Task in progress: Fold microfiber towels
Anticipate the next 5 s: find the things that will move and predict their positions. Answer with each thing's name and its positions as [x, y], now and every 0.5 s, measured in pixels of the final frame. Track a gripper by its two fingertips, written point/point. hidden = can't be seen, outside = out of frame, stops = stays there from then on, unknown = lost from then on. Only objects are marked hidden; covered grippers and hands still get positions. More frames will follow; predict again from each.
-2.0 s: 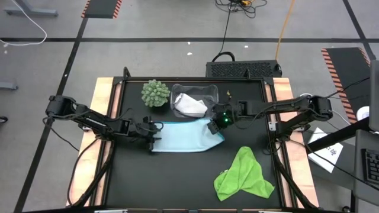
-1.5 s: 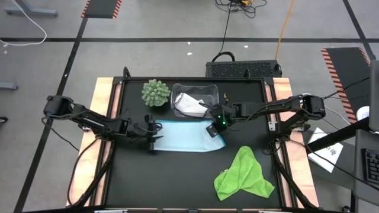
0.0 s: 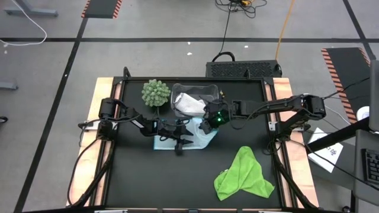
light blue microfiber towel: [185, 134] [182, 134] [178, 134] [172, 133] [171, 133] [173, 130] [177, 134] [178, 135] [180, 136] stops
left gripper: [194, 142]/[193, 134] [194, 141]/[194, 134] [191, 142]/[190, 134] [185, 141]/[185, 133] [174, 139]/[173, 131] [171, 134]/[169, 127] [170, 135]/[169, 131] [170, 135]/[170, 131] [171, 136]/[170, 131] [174, 141]/[174, 136] [185, 150]/[186, 144]
right gripper: [204, 121]/[203, 118] [197, 118]/[196, 115] [190, 119]/[189, 117] [185, 121]/[184, 118] [185, 121]/[184, 118] [188, 122]/[187, 120] [196, 134]/[195, 131] [203, 136]/[202, 132] [209, 139]/[208, 133] [215, 142]/[213, 135] [217, 143]/[216, 137]

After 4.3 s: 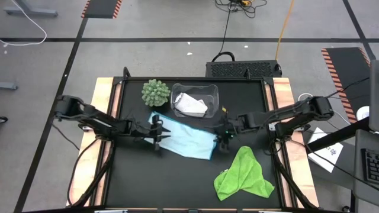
left gripper: [171, 136]/[171, 131] [179, 147]/[179, 142] [194, 154]/[195, 148] [205, 157]/[206, 152] [206, 156]/[207, 152] [203, 154]/[203, 151] [200, 150]/[200, 148] [199, 147]/[199, 145] [198, 147]/[198, 144] [197, 150]/[197, 148] [197, 150]/[197, 148]
right gripper: [213, 141]/[212, 133] [217, 144]/[216, 137] [217, 142]/[217, 137] [218, 140]/[218, 136] [219, 139]/[218, 137] [218, 143]/[217, 139] [217, 148]/[216, 141] [219, 150]/[217, 143] [216, 149]/[215, 144] [216, 147]/[215, 145] [216, 159]/[216, 157]

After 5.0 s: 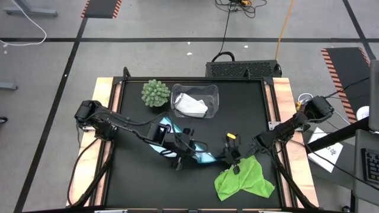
left gripper: [197, 150]/[197, 148] [192, 154]/[194, 149] [188, 157]/[191, 150] [185, 157]/[188, 149] [181, 157]/[185, 149] stops
right gripper: [216, 159]/[216, 157] [216, 159]/[216, 156] [217, 160]/[216, 157] [216, 158]/[215, 154] [210, 148]/[208, 143] [205, 143]/[204, 138] [203, 144]/[202, 139] [204, 144]/[202, 140] stops

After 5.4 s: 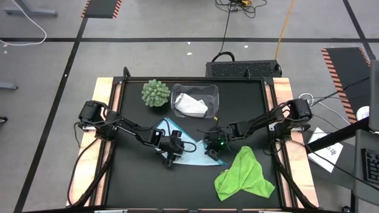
light blue microfiber towel: [185, 147] [184, 146] [182, 144] [180, 143] [180, 147] [176, 146] [174, 145] [174, 146] [172, 149] stops
left gripper: [181, 156]/[184, 151] [180, 156]/[182, 152] [180, 153]/[181, 150] [180, 149]/[181, 147] [178, 148]/[179, 146] [173, 147]/[173, 144] [168, 144]/[168, 141] [165, 144]/[166, 140] [165, 147]/[165, 141] [164, 149]/[163, 141] [162, 155]/[162, 147]
right gripper: [205, 148]/[203, 143] [200, 152]/[201, 147] [199, 156]/[200, 152] [201, 164]/[201, 161] [201, 173]/[201, 169] [198, 170]/[198, 166] [194, 161]/[195, 158] [195, 160]/[196, 157] [197, 167]/[197, 162] [197, 170]/[196, 163] [195, 173]/[194, 166]

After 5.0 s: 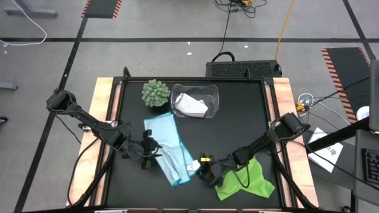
left gripper: [162, 155]/[162, 147] [161, 157]/[162, 149] [160, 157]/[161, 149] [160, 157]/[161, 149] [160, 157]/[160, 149] [159, 157]/[159, 150] [157, 159]/[158, 152] [154, 160]/[156, 154] [152, 162]/[154, 156] stops
right gripper: [195, 173]/[194, 166] [189, 176]/[189, 170] [188, 177]/[188, 170] [188, 178]/[188, 170] [188, 176]/[187, 169] [187, 173]/[187, 167] [186, 171]/[186, 165] [186, 168]/[185, 163] [186, 168]/[185, 162] [183, 170]/[181, 166] [178, 172]/[177, 168]

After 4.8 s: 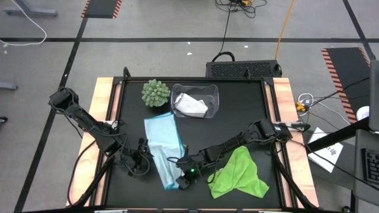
light blue microfiber towel: [166, 150] [166, 150] [167, 150] [169, 150] [172, 150] [174, 150] stops
left gripper: [150, 162]/[153, 156] [149, 163]/[152, 157] [148, 162]/[151, 156] [148, 162]/[151, 156] [148, 161]/[151, 156] [149, 163]/[151, 157] [154, 170]/[157, 164] [168, 178]/[171, 170] [171, 180]/[174, 172] stops
right gripper: [178, 173]/[177, 169] [179, 172]/[178, 168] [185, 172]/[184, 168] [193, 170]/[191, 165] [198, 170]/[197, 165] [204, 170]/[202, 164] [206, 171]/[205, 164] [205, 169]/[204, 162] [203, 170]/[202, 163] [201, 171]/[199, 165] [199, 172]/[197, 167]

